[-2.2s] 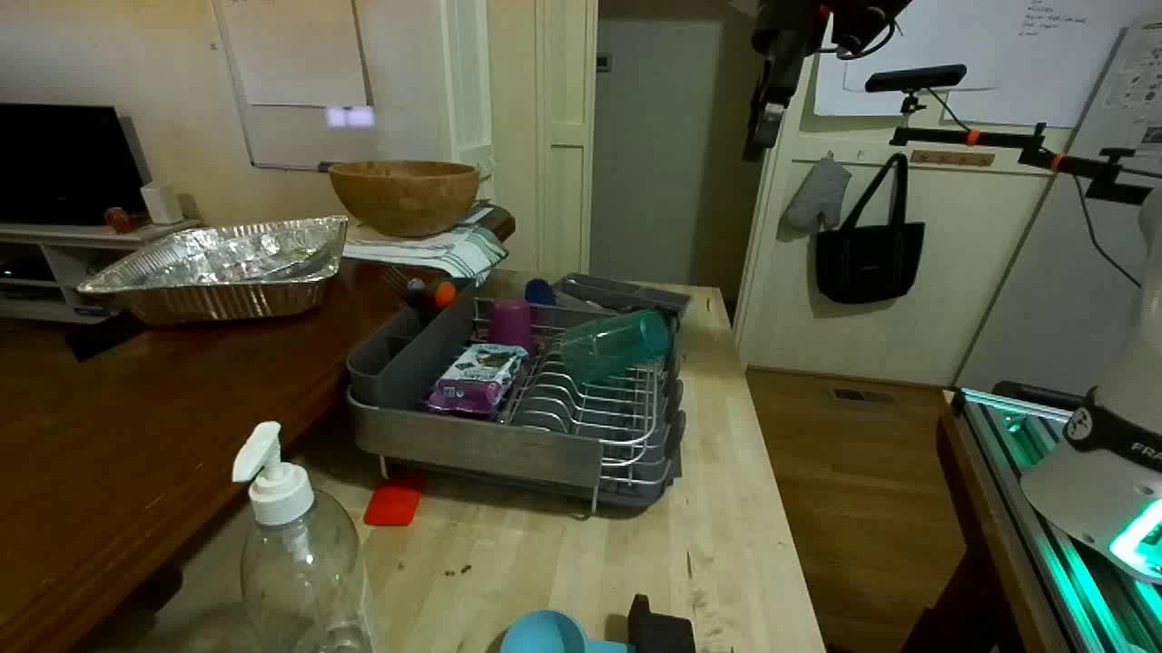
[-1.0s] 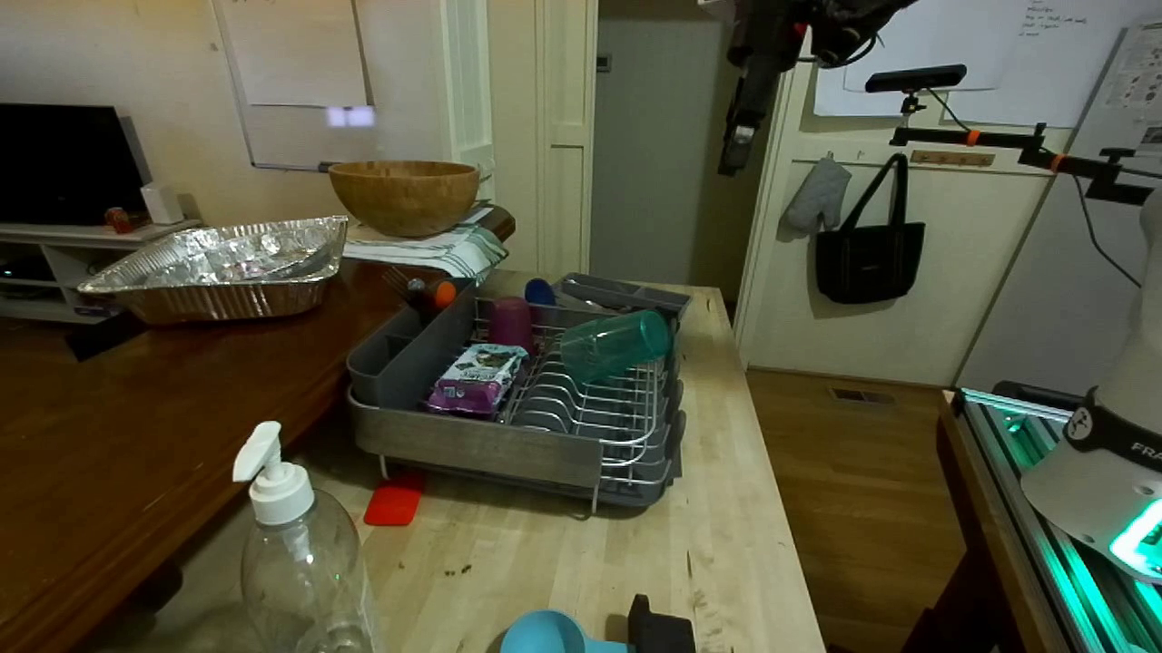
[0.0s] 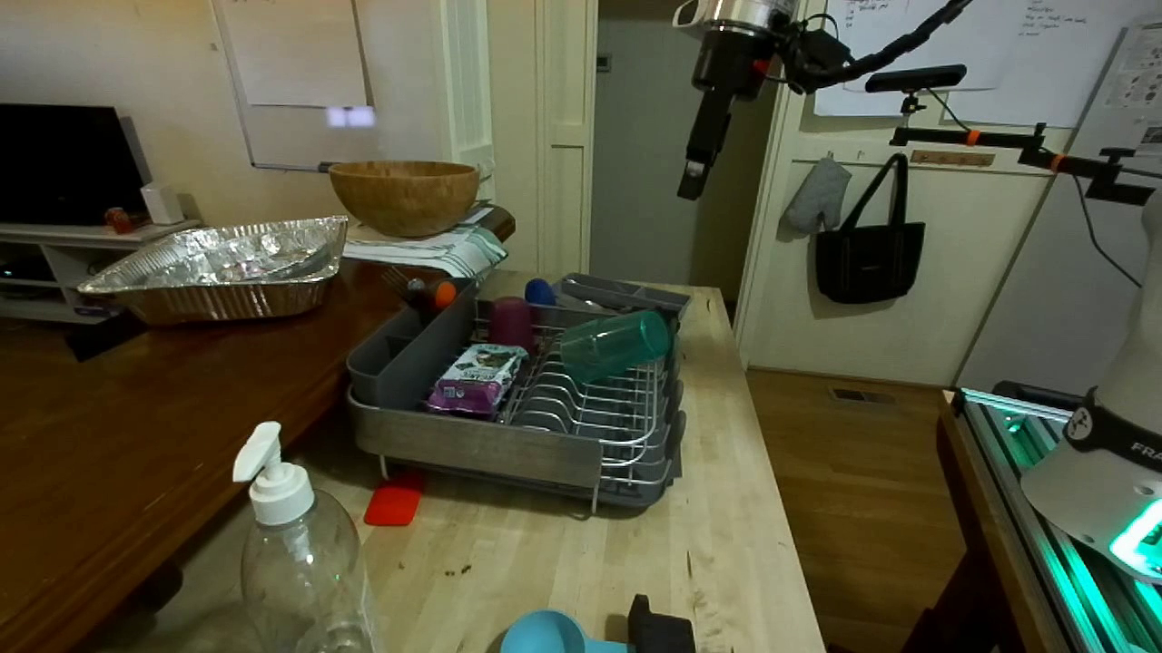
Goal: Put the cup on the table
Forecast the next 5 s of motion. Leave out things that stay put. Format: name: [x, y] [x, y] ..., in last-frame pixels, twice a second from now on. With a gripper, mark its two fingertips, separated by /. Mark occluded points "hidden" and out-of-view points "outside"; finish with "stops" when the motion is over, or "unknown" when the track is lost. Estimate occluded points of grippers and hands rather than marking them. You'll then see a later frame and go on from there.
gripper: [692, 196]/[687, 200] [689, 198]/[684, 204] [684, 214]/[681, 227] [684, 213]/[680, 226] [684, 213]/[680, 226] [684, 213]/[680, 226] [668, 222]/[665, 243] [665, 251]/[657, 276] [658, 250]/[645, 273] [669, 285]/[651, 315] [673, 316]/[655, 351]

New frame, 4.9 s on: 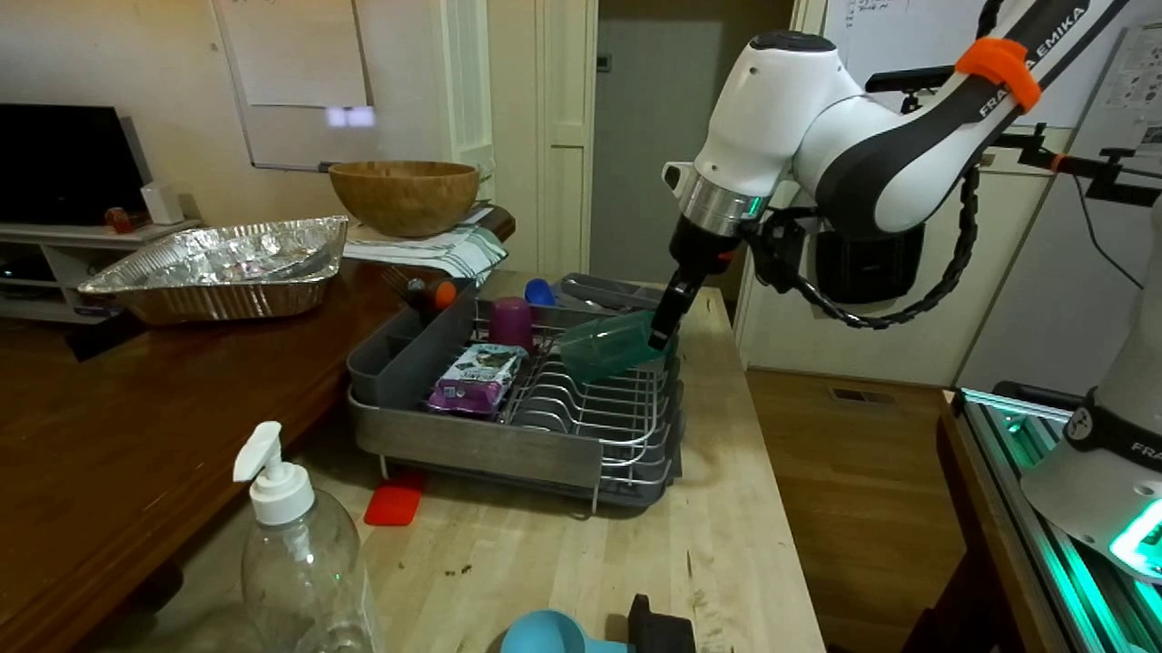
green translucent plastic cup: [612, 345] [612, 345] [612, 345] [615, 336] [630, 275] [727, 269] [817, 285] [840, 329] [844, 365] [849, 436] [806, 467]
gripper: [674, 311]/[656, 346] [665, 319]/[647, 355] [654, 325]/[641, 355] [662, 313]/[652, 344] [673, 246]/[666, 269] [769, 225]/[780, 246] [851, 229]/[878, 250] [860, 279]/[899, 305] [862, 296]/[902, 325] [863, 367]/[910, 412] [820, 396]/[862, 444]

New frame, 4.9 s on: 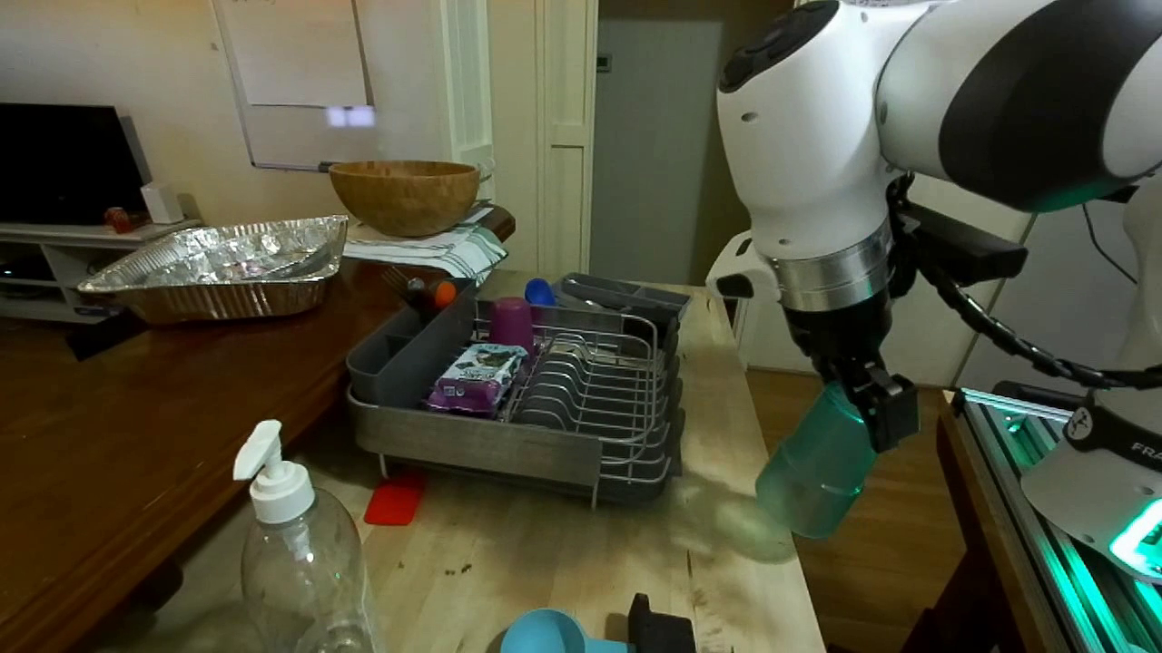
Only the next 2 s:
green translucent plastic cup: [821, 463] [766, 481] [741, 519] [736, 519] [731, 519]
gripper: [835, 394]/[879, 441] [778, 409]/[818, 457] [745, 440]/[788, 489] [726, 442]/[782, 505] [738, 401]/[797, 474]

